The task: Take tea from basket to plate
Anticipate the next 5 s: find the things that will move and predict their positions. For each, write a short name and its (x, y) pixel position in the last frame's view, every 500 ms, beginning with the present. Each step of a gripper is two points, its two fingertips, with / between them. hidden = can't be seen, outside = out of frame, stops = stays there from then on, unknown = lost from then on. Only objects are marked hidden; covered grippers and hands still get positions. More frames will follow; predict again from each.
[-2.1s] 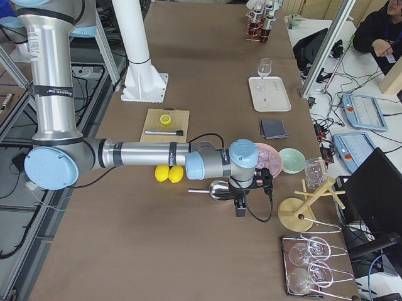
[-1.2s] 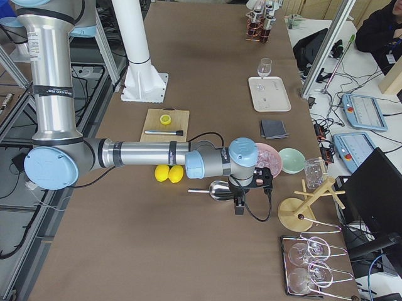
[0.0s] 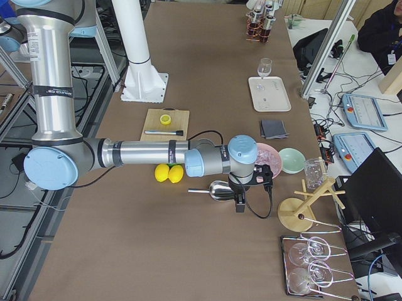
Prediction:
robot's right gripper: (237, 187)/(239, 209) (237, 188)/(238, 209) (236, 189)/(238, 210) (235, 190)/(237, 211) (235, 190)/(237, 211) (235, 190)/(237, 211) (235, 190)/(237, 211) (235, 190)/(237, 212) (237, 185)/(239, 206) (233, 183)/(236, 203) (225, 183)/(229, 203)

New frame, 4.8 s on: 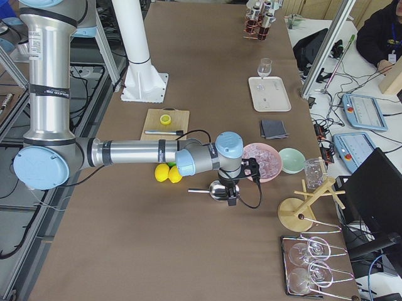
copper wire basket: (257, 24) (250, 23) (241, 33) (232, 45) (223, 57) (215, 70) (211, 74) (208, 78) (207, 80) stops
tea bottle with white cap: (264, 26) (257, 25) (250, 36) (243, 47) (234, 60) (225, 73) (222, 78) (219, 82) (218, 83) stops
tea bottle with white cap: (252, 19) (244, 18) (235, 29) (227, 40) (218, 52) (208, 65) (205, 69) (202, 72) (201, 74) stops
tea bottle with white cap: (264, 16) (256, 14) (248, 23) (240, 33) (231, 44) (222, 56) (218, 60) (215, 63) (214, 64) stops
robot's left gripper: outside outside outside (236, 9)/(239, 9) (227, 25)/(230, 25) (217, 36)/(221, 36) (213, 42)/(217, 42) (209, 46)/(213, 46) (209, 47)/(213, 47) stops
robot's right gripper: (227, 183)/(231, 203) (227, 180)/(233, 200) (232, 164)/(242, 182) (231, 143)/(244, 159) (225, 122)/(241, 135) (220, 103)/(236, 114) (215, 85)/(229, 95) (208, 81)/(222, 89) (207, 82)/(221, 90) (207, 80)/(220, 88) (209, 73)/(222, 81)

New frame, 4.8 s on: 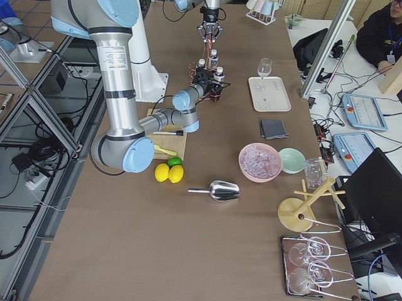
robot's right gripper: (208, 76)/(222, 83) (210, 70)/(222, 78) (210, 66)/(223, 73) (212, 66)/(223, 74) (214, 65)/(224, 72) (216, 67)/(224, 72) (218, 68)/(226, 73) (220, 66)/(227, 70) stops

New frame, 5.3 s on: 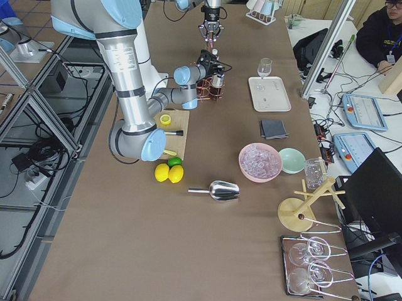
copper wire basket: (207, 81) (207, 77) (211, 77) (217, 76) (222, 75) (227, 61) (233, 46) (238, 33) (243, 32) (249, 30) (252, 30)
tea bottle with white cap: (217, 82) (214, 75) (218, 72) (223, 70) (228, 67) (241, 70) (255, 74) (268, 77) (268, 82) (267, 88) (267, 92)
tea bottle with white cap: (201, 75) (199, 70) (204, 70) (208, 69) (213, 69) (219, 55) (226, 41) (232, 29) (238, 28) (244, 26) (247, 26)
tea bottle with white cap: (213, 65) (215, 64) (218, 63) (221, 63) (225, 62) (232, 50) (238, 37) (245, 26) (250, 25) (255, 25) (258, 25)
robot's left gripper: (210, 45)/(214, 45) (213, 42)/(216, 42) (213, 42)/(217, 42) (213, 42)/(217, 42) (217, 40)/(220, 39) (222, 26)/(226, 26) (232, 10)/(236, 10) outside outside outside outside
robot's right gripper: (219, 65)/(223, 67) (217, 57)/(221, 60) (218, 53)/(222, 56) (222, 46)/(226, 49) (234, 45)/(239, 48) (248, 47)/(252, 50) (262, 46)/(267, 49) (279, 59)/(284, 62) (280, 67)/(284, 70) (273, 71)/(276, 74) (272, 76)/(276, 79)

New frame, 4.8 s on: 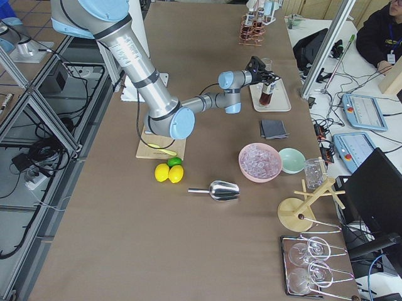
robot's right gripper: (272, 74)/(275, 77) (272, 76)/(276, 80) (268, 74)/(275, 81) (259, 73)/(269, 82) (245, 79)/(255, 88) (237, 92)/(246, 103) (232, 123)/(236, 138) (221, 153)/(221, 170) (213, 188)/(212, 208) (204, 205)/(201, 227) (206, 210)/(203, 232)

